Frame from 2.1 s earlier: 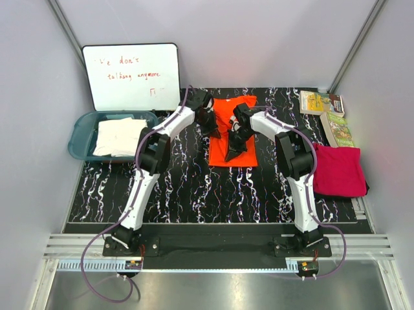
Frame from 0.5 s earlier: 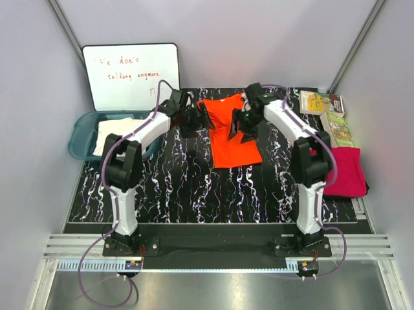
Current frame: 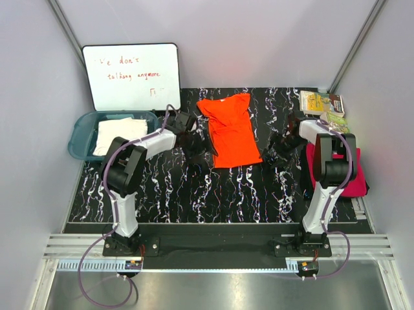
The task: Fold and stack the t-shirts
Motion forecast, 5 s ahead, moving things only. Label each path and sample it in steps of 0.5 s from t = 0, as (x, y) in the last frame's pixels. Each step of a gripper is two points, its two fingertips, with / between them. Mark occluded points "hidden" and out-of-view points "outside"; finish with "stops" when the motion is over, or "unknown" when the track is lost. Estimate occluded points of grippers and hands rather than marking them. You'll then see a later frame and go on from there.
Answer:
orange t-shirt: (232, 130) (232, 130) (231, 133) (229, 138) (228, 139) (225, 138) (224, 136) (224, 136) (220, 136) (217, 143) (224, 158)
robot's left gripper: (203, 162)/(218, 155) (218, 168)/(222, 166) (219, 167)/(219, 166) (213, 180)/(213, 180) (213, 150)/(213, 150) (203, 132)/(203, 132) (189, 127)/(208, 123) (188, 132)/(207, 127) (182, 144)/(201, 139) stops
robot's right gripper: (260, 157)/(272, 167) (258, 159)/(262, 163) (258, 161)/(258, 161) (257, 168)/(257, 168) (258, 138)/(258, 138) (248, 123)/(248, 123) (238, 112)/(248, 117) (239, 114)/(251, 121) (232, 129)/(246, 136) (220, 139)/(220, 139) (244, 160)/(244, 160)

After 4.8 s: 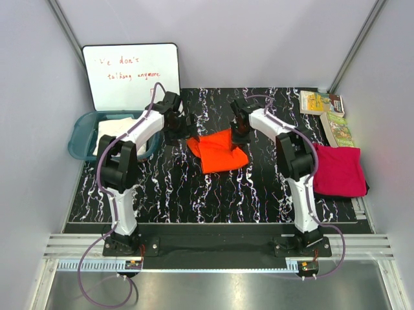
orange t-shirt: (219, 152) (230, 165) (235, 172) (235, 172) (235, 172) (235, 172) (235, 172) (234, 172) (232, 173) stops
folded magenta t-shirt: (338, 170) (338, 170) (338, 170) (338, 170) (338, 170) (322, 167) (307, 163) (298, 160) (294, 160) stops
folded black t-shirt: (338, 174) (338, 174) (338, 174) (338, 174) (338, 174) (323, 170) (308, 166) (299, 164) (296, 163) stops
robot's left gripper: (180, 145)/(198, 140) (182, 143)/(201, 138) (185, 144)/(203, 139) (189, 143)/(207, 138) (192, 138)/(210, 134) (192, 138)/(210, 134) (192, 138)/(209, 133) (192, 138)/(209, 133) (195, 142)/(207, 139) (226, 172)/(226, 172) (213, 172)/(213, 172)
robot's right gripper: (235, 151)/(235, 151) (251, 166)/(251, 166) (252, 164)/(274, 165) (292, 164)/(313, 169) (302, 175)/(317, 174) (309, 174)/(309, 174) (277, 164)/(277, 164) (270, 166)/(272, 166) (252, 153)/(271, 150) (245, 161)/(265, 161) (238, 155)/(258, 158)

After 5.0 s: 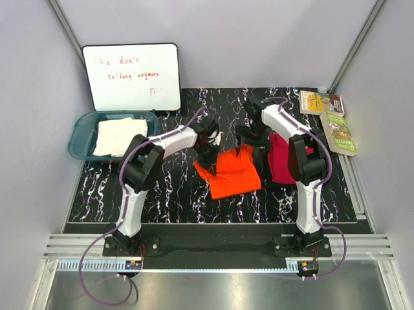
orange t-shirt: (230, 172) (218, 167) (216, 166) (228, 163) (248, 157) (272, 149) (286, 153) (293, 158) (297, 158) stops
robot's left gripper: (215, 174)/(215, 174) (204, 164)/(204, 164) (204, 164)/(204, 164) (201, 162)/(218, 161) (184, 158)/(203, 158) (181, 159)/(199, 158) stops
robot's right gripper: (238, 156)/(258, 159) (232, 158)/(250, 163) (223, 157)/(233, 162) (233, 158)/(233, 158) (252, 141)/(252, 141) (281, 133)/(281, 133) (298, 149)/(298, 149) (312, 153)/(312, 153) (305, 149)/(328, 153) (285, 131)/(285, 131) (260, 151)/(260, 151)

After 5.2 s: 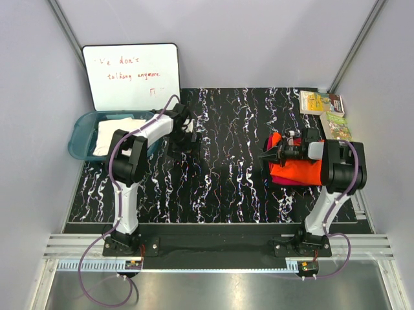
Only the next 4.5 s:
orange t-shirt: (298, 160) (293, 156) (294, 156) (294, 156) (295, 156) (302, 159) (314, 163) (322, 165) stops
folded magenta t-shirt: (294, 160) (291, 158) (290, 158) (291, 158) (292, 158) (300, 160) (312, 164) (319, 165) stops
folded black t-shirt: (296, 163) (292, 161) (291, 161) (292, 161) (293, 161) (300, 163) (313, 166) (320, 168) stops
robot's left gripper: (181, 161)/(199, 161) (180, 161)/(199, 161) (179, 160)/(198, 160) (177, 158)/(196, 158) (177, 157)/(196, 158) (177, 158)/(196, 158) (177, 158)/(196, 159) (177, 158)/(196, 159) (176, 156)/(195, 157) (169, 150)/(189, 151)
robot's right gripper: (258, 157)/(258, 157) (253, 156)/(253, 156) (256, 127)/(260, 132) (246, 150)/(246, 150) (259, 171)/(259, 171) (267, 177)/(267, 177) (286, 180)/(286, 180) (288, 178)/(288, 178) (257, 137)/(273, 137) (231, 127)/(250, 128)

